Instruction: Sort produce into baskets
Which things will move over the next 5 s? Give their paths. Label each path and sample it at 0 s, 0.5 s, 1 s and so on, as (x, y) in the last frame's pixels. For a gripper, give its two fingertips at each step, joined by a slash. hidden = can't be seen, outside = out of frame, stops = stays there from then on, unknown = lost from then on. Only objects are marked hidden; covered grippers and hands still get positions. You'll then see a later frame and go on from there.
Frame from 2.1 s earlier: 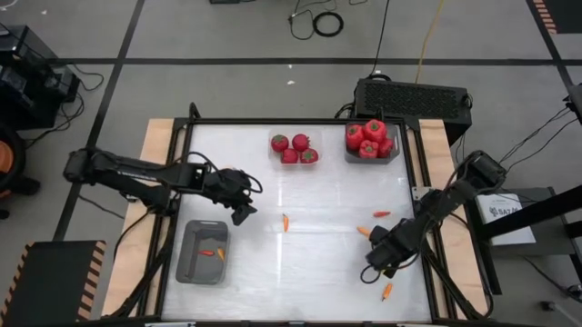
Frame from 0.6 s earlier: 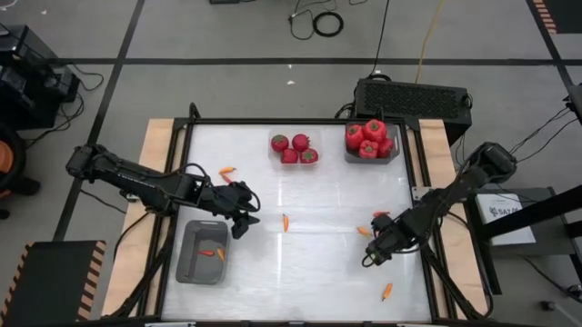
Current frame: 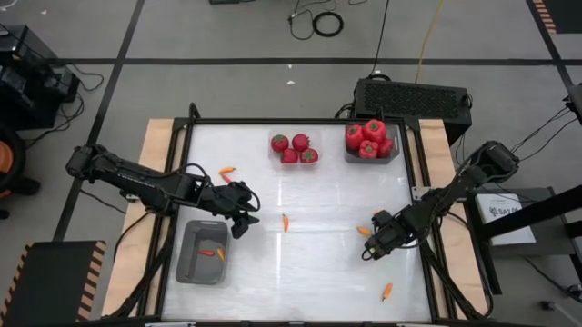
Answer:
red chili pepper: hidden hidden (301, 252) (231, 245) (213, 239) (208, 243) (202, 247) stops
robot's left gripper: (256, 210)/(259, 220) (249, 209)/(251, 220) (245, 194)/(247, 206) (227, 190)/(227, 203) (227, 190)/(228, 203) (227, 190)/(228, 203) (227, 190)/(228, 203) (230, 183)/(229, 194) (232, 176)/(227, 186) (229, 178)/(225, 185) (228, 185)/(228, 185)
robot's right gripper: (387, 247)/(389, 246) (374, 260)/(375, 260) (301, 261)/(301, 261) (224, 247)/(224, 247) (212, 241)/(212, 241) (210, 246)/(214, 239) (237, 251)/(240, 243) (282, 262)/(285, 252) (290, 281)/(294, 270) (300, 288)/(306, 277) (301, 287)/(306, 277)

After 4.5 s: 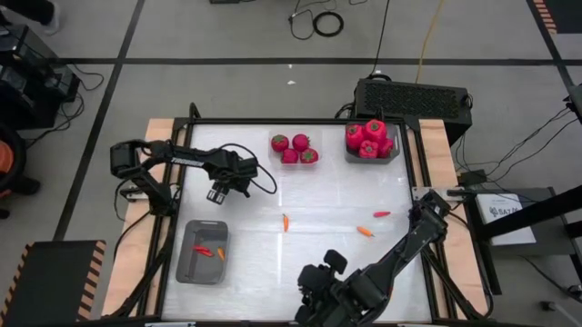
robot's left gripper: (229, 178)/(225, 185) (228, 185)/(228, 185) (233, 203)/(233, 203) (213, 229)/(213, 230) (210, 241)/(210, 245) (216, 241)/(215, 254) (222, 244)/(222, 256) (226, 242)/(227, 254) (229, 238)/(231, 249) stops
robot's right gripper: (300, 288)/(306, 277) (301, 287)/(306, 277) (299, 284)/(305, 274) (303, 288)/(309, 278) (324, 283)/(331, 274) (328, 288)/(335, 278) (338, 254)/(344, 244) (364, 229)/(371, 223) (359, 232)/(365, 226) (361, 233)/(364, 230) (335, 223)/(335, 223)

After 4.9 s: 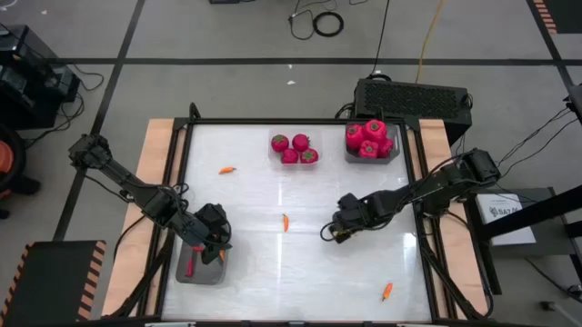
robot's left gripper: (230, 236)/(232, 247) (225, 232)/(226, 244) (199, 213)/(200, 225) (199, 209)/(200, 222) (202, 208)/(202, 220) (213, 206)/(214, 219) (216, 201)/(218, 213) (222, 188)/(227, 198) (226, 180)/(232, 188) stops
robot's right gripper: (347, 226)/(347, 225) (281, 217)/(281, 216) (214, 234)/(214, 233) (206, 235)/(209, 230) (225, 225)/(232, 216) (300, 211)/(308, 202) (355, 215)/(360, 205) (387, 213)/(389, 202) (386, 219)/(386, 209) (388, 219)/(388, 213) (383, 212)/(383, 212)

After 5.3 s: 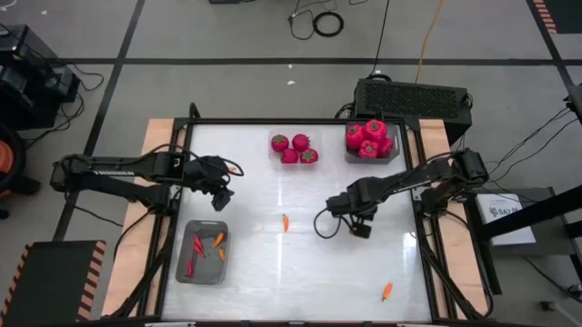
red chili pepper: hidden hidden (246, 239) (239, 236) (230, 233) (221, 230) stops
orange chili pepper: (227, 170) (227, 170) (227, 170) (227, 170) (227, 170) (227, 170) hidden hidden hidden hidden (213, 213)
robot's left gripper: (229, 184)/(234, 193) (226, 187)/(229, 198) (216, 175)/(220, 186) (217, 165)/(222, 174) (220, 167)/(223, 176) (220, 167)/(224, 176) (227, 164)/(231, 173) (228, 167)/(231, 175) (231, 173)/(231, 174) (229, 193)/(229, 194) (213, 219)/(213, 221)
robot's right gripper: (368, 212)/(368, 212) (318, 220)/(318, 220) (261, 242)/(261, 242) (217, 245)/(217, 245) (214, 238)/(216, 232) (216, 240)/(220, 231) (235, 240)/(239, 232) (245, 255)/(249, 246) (252, 264)/(256, 255) (256, 276)/(261, 267) (300, 298)/(308, 291)

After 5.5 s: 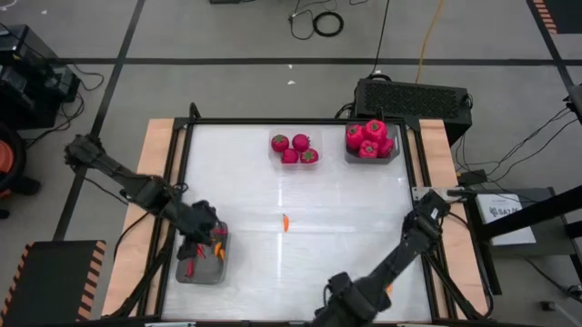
orange chili pepper: (387, 292) hidden hidden hidden hidden hidden (296, 248) (238, 235) (211, 234) (209, 237) (207, 238)
robot's left gripper: (212, 242)/(212, 243) (211, 247)/(210, 253) (208, 248)/(209, 258) (210, 249)/(212, 258) (212, 249)/(214, 258) (213, 248)/(214, 258) (212, 227)/(212, 238) (209, 216)/(207, 227) stops
robot's right gripper: (349, 316)/(359, 311) (378, 306)/(389, 305) (382, 295)/(392, 293) (381, 301)/(391, 299) (388, 298)/(389, 298) (372, 291)/(372, 291) (297, 261)/(297, 261) (221, 240)/(221, 240) (209, 244)/(210, 244) (208, 255)/(213, 252) (237, 243)/(242, 239)

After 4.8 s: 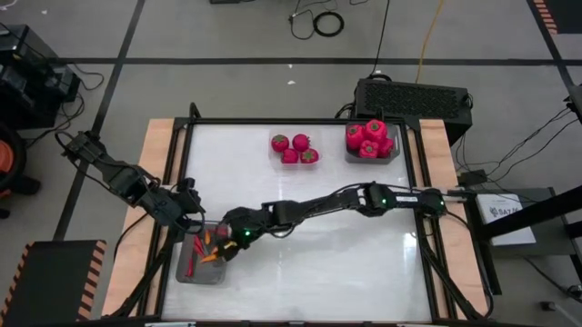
orange chili pepper: hidden hidden (286, 223) (286, 223) (286, 223) hidden hidden hidden (216, 241) stops
robot's left gripper: (206, 213)/(204, 224) (206, 213)/(205, 224) (207, 210)/(207, 221) (207, 210)/(207, 221) (207, 210)/(207, 221) (207, 209)/(206, 221) (208, 206)/(207, 218) (208, 206)/(207, 218) (208, 207)/(207, 218) (210, 208)/(209, 220) (235, 217)/(231, 229)
robot's right gripper: (217, 254)/(221, 251) (271, 222)/(279, 219) (279, 219)/(292, 212) (281, 222)/(290, 217) (286, 222)/(287, 221) (262, 232)/(263, 232) (213, 245)/(214, 244) (206, 246)/(207, 245) (206, 243)/(210, 234) (218, 235)/(223, 227) (272, 217)/(274, 213)

